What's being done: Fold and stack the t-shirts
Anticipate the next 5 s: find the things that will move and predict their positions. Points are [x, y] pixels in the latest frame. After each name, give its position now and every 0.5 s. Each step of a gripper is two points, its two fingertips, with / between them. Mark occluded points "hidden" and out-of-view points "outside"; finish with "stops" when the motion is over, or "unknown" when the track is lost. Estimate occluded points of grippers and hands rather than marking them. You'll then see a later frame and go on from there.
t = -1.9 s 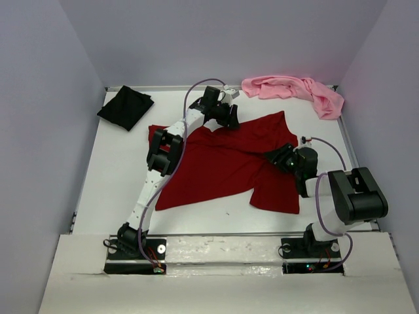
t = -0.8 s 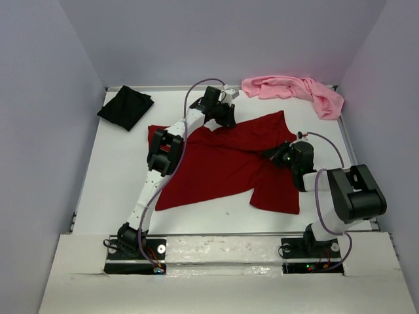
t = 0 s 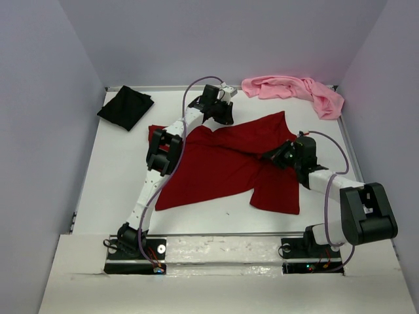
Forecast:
robot's left gripper: [233, 122]/[233, 123] [232, 122]/[233, 122] [232, 122]/[233, 123] [232, 127]/[233, 128] [223, 112]/[235, 116] [230, 157]/[242, 158] [239, 165]/[251, 166] [234, 165]/[247, 167] stops
robot's right gripper: [262, 154]/[262, 154] [259, 157]/[259, 157] [262, 151]/[274, 160] [268, 145]/[282, 151] [282, 116]/[293, 122] [275, 117]/[284, 123] [274, 119]/[282, 125] [273, 117]/[281, 123] [273, 122]/[279, 128] [271, 121]/[276, 125] [272, 114]/[272, 114]

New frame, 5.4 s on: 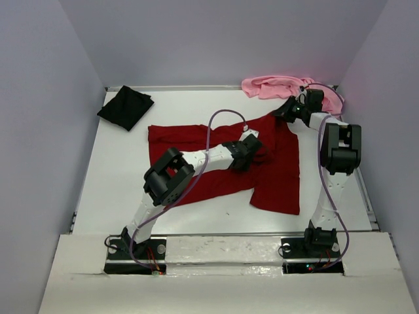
robot's left gripper: [235, 165]/[242, 168] [239, 169]/[245, 172] [242, 176]/[248, 178] stops
robot's right gripper: [272, 114]/[272, 114] [272, 107]/[272, 107] [273, 101]/[274, 101] [270, 101]/[277, 106] [276, 102]/[283, 106] [276, 107]/[283, 111] [275, 111]/[281, 115] [268, 118]/[274, 122] [269, 117]/[269, 117] [270, 108]/[270, 108] [266, 107]/[272, 110]

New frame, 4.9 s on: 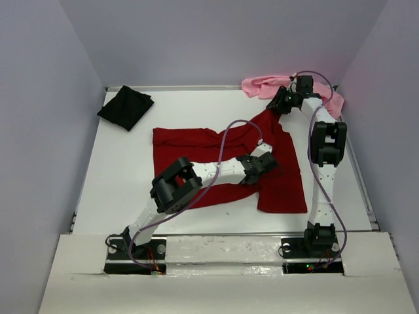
robot's left gripper: [242, 175]/[248, 178] [228, 168]/[241, 174] [209, 132]/[229, 135] [165, 132]/[182, 126] [146, 129]/[163, 122] [141, 136]/[158, 128] [142, 138]/[158, 130] [150, 132]/[162, 125] [154, 133]/[163, 127] [157, 130]/[158, 129] [154, 130]/[155, 129]
robot's right gripper: [267, 107]/[272, 110] [265, 106]/[274, 111] [274, 92]/[284, 97] [283, 115]/[291, 122] [280, 116]/[288, 122] [280, 118]/[288, 125] [282, 115]/[289, 121] [281, 114]/[288, 120] [274, 114]/[278, 117] [277, 117]/[278, 118] [281, 114]/[281, 115]

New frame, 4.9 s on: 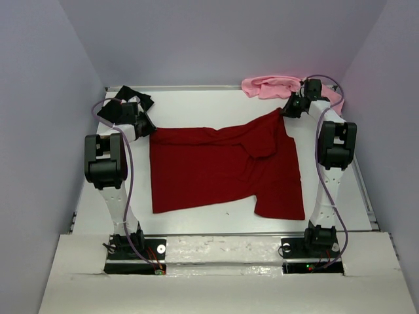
red t-shirt: [229, 166] [230, 165] [230, 164] [236, 162] stops
robot's left gripper: [154, 129]/[156, 129] [152, 130]/[154, 130] [151, 131]/[153, 130] [148, 131]/[150, 131] [144, 132]/[155, 125] [153, 129]/[164, 123] [164, 128]/[166, 127] [160, 128]/[160, 128] [158, 129]/[158, 129] [154, 129]/[154, 129] [154, 129]/[154, 129]
robot's right gripper: [280, 114]/[281, 114] [286, 116]/[286, 116] [288, 116]/[289, 116] [294, 118]/[295, 118] [296, 117]/[296, 118] [295, 117]/[295, 117] [295, 117]/[295, 117] [295, 117]/[295, 117] [296, 117]/[296, 118] [299, 118]/[299, 118] [300, 118]/[301, 118]

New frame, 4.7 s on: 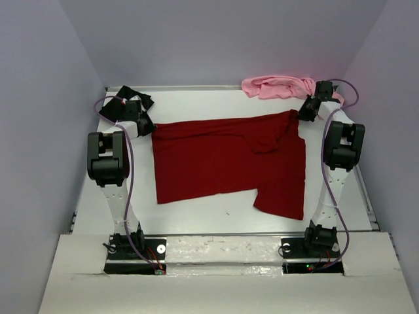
robot's left gripper: [153, 129]/[153, 129] [153, 129]/[154, 129] [150, 129]/[162, 123] [152, 128]/[164, 122] [154, 128]/[162, 124] [156, 127]/[158, 126] stops
robot's right gripper: [300, 118]/[300, 118] [301, 118]/[301, 118] [293, 112]/[301, 118] [299, 108]/[308, 113] [298, 100]/[305, 104] [287, 111]/[293, 115] [287, 111]/[291, 114] [286, 113]/[288, 114] [288, 115]/[288, 115] [293, 116]/[293, 116] [296, 112]/[296, 112]

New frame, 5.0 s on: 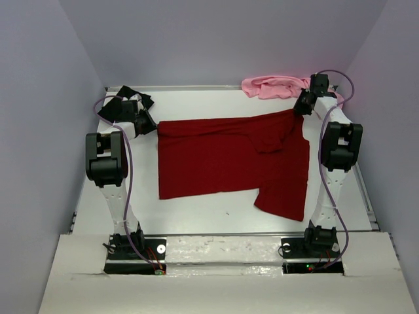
robot's right gripper: [296, 112]/[296, 112] [296, 112]/[296, 112] [296, 112]/[296, 112] [298, 115]/[298, 115] [301, 116]/[301, 116] [286, 109]/[293, 113] [283, 105]/[290, 109] [279, 120]/[283, 126] [281, 122]/[285, 128] [280, 132]/[284, 137] [282, 136]/[282, 136]

